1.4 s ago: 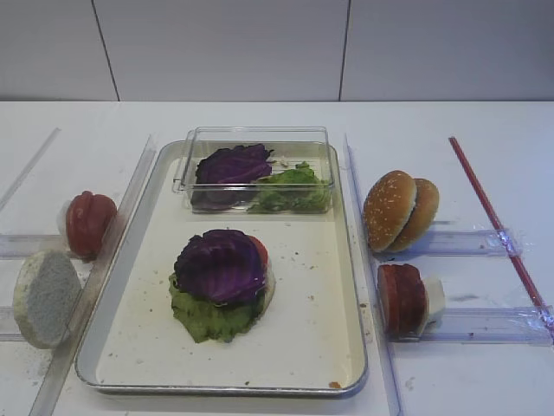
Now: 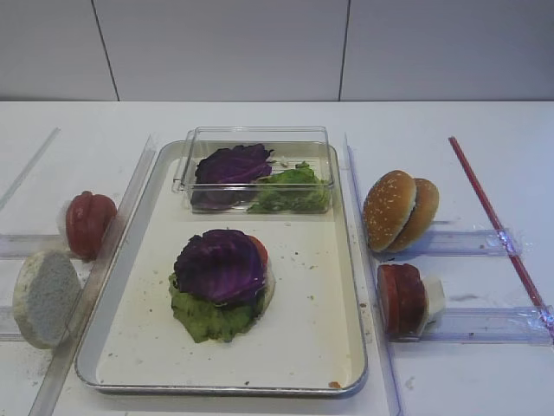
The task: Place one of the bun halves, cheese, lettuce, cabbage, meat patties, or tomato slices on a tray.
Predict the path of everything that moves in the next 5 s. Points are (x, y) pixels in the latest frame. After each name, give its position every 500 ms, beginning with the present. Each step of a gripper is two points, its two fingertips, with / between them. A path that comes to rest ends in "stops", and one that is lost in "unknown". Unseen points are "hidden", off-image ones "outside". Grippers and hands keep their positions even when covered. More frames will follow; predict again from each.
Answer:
robot's right gripper: outside outside outside outside outside outside (547, 69)/outside (456, 98)/(495, 118) (420, 99)/(454, 118) (402, 130)/(433, 148) (393, 157)/(422, 175)

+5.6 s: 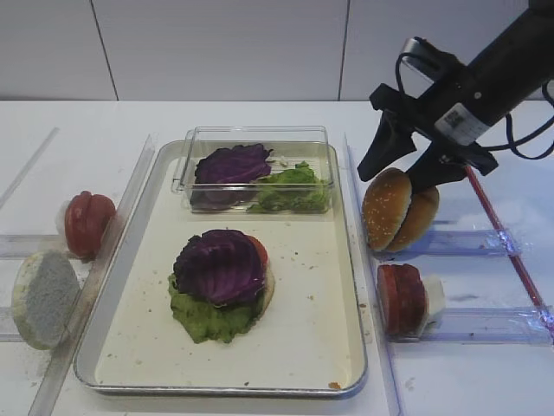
sesame bun half: (386, 209) (384, 212) (384, 213) (385, 213) (385, 213) (384, 207) (384, 196) (382, 189) (385, 187) (380, 185) (364, 178)
sesame bun half: (411, 216) (410, 216) (409, 216) (409, 216) (409, 216) (410, 213) (411, 206) (411, 206) (410, 205) (403, 201) (395, 198)
robot's right gripper: (364, 176)/(393, 192) (369, 187)/(388, 197) (373, 190)/(387, 198) (377, 192)/(387, 198) (375, 191)/(385, 197) (375, 185)/(384, 191) (376, 173)/(386, 179) (374, 167)/(383, 172) (379, 169)/(388, 173) (377, 170)/(385, 174) (359, 157)/(367, 163)

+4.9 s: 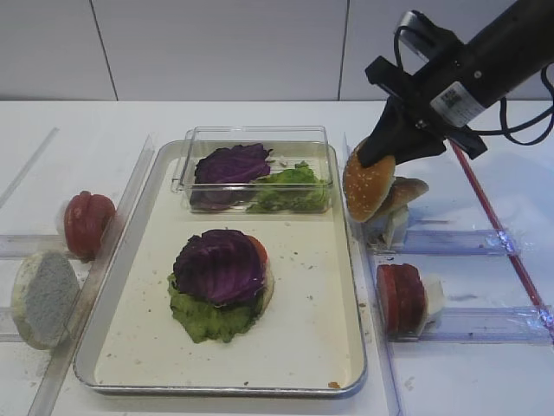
sesame bun half: (369, 179) (347, 174) (329, 206) (311, 214) (266, 205) (251, 196) (242, 187) (221, 220) (214, 230) (216, 243) (218, 252)
robot's right gripper: (362, 159)/(370, 164) (342, 151)/(350, 158) (327, 180)/(332, 189) (321, 191)/(326, 199) (263, 176)/(268, 186) (251, 172)/(256, 182) (245, 153)/(250, 163) (217, 196)/(222, 206) (217, 204)/(222, 212) (221, 228)/(226, 236) (217, 221)/(230, 240)

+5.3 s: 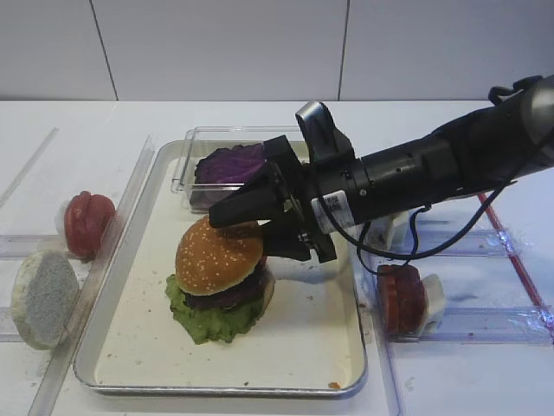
robot's right gripper: (214, 217)/(232, 243) (211, 209)/(236, 245) (224, 193)/(251, 236) (239, 189)/(264, 233) (253, 189)/(278, 232) (250, 164)/(279, 207) (245, 97)/(281, 136) (264, 75)/(307, 105) (299, 106)/(345, 123) (389, 143)/(442, 136) (411, 144)/(464, 132)

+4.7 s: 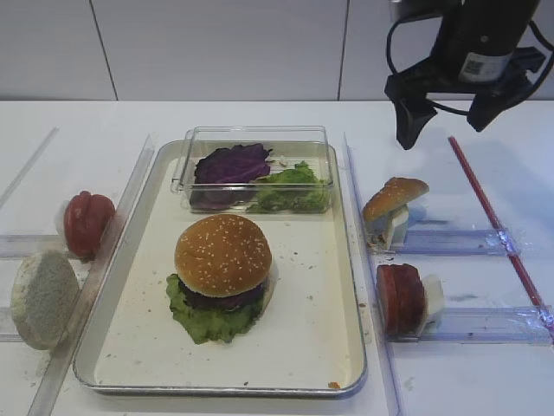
robot's right gripper: (409, 144)/(462, 132) (411, 144)/(464, 132) (458, 134)/(517, 129) (503, 116)/outside (526, 127)/outside outside outside outside outside stops

